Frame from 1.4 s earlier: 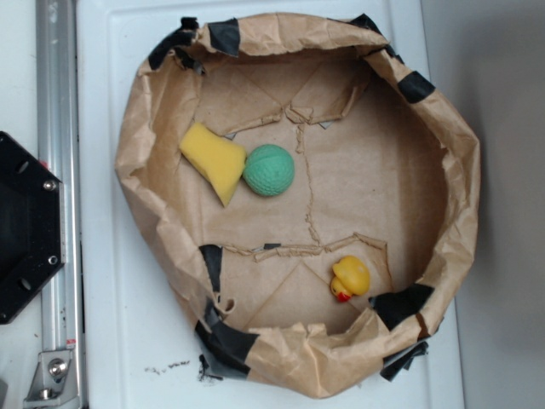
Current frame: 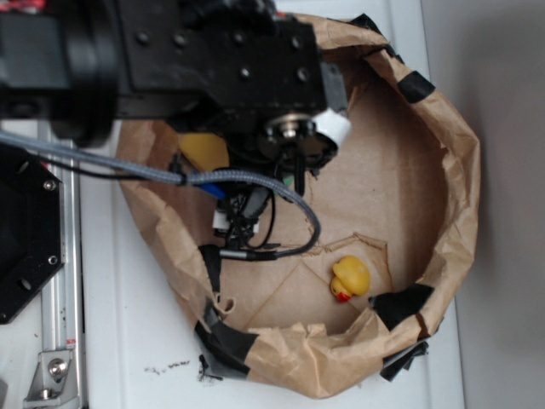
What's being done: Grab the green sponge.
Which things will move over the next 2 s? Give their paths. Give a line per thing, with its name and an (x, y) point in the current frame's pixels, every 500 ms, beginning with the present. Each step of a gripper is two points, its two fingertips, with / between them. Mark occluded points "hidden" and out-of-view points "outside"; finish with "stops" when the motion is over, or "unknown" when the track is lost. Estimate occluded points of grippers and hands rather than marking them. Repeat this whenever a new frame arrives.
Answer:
black robot gripper: (255, 98)/(245, 181) (233, 117)/(223, 188) (213, 136)/(205, 184) (261, 179)/(254, 216) (342, 223)/(336, 268)

